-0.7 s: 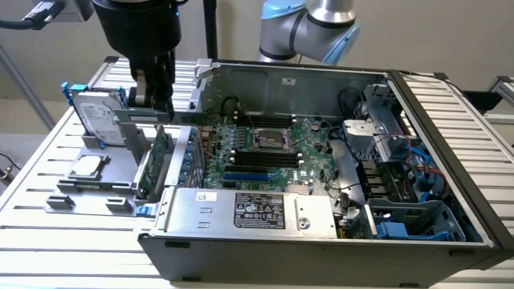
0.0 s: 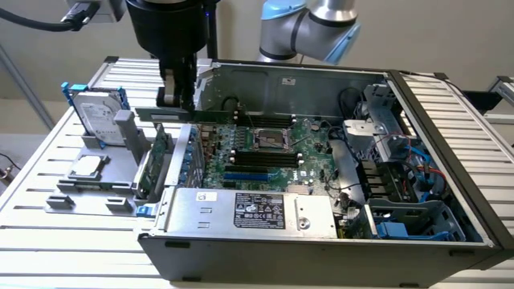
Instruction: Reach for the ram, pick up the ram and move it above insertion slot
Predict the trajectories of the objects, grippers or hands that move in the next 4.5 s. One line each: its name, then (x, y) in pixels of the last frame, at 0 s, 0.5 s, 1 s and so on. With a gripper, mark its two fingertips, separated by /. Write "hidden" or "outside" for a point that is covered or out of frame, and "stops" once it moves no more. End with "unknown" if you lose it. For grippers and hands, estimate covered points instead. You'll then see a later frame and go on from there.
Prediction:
green RAM stick: (177, 116) (196, 115) (212, 114) (223, 112) (235, 110) (247, 108) (254, 107) (258, 107) (262, 107) (264, 108)
gripper: (190, 116)/(190, 117) (205, 115)/(205, 117) (221, 114)/(221, 116) (235, 113)/(235, 115) (248, 112)/(248, 114) (257, 109)/(257, 110) (263, 106)/(263, 107) (266, 105)/(267, 107) (270, 106)/(270, 108) (273, 108)/(273, 110)

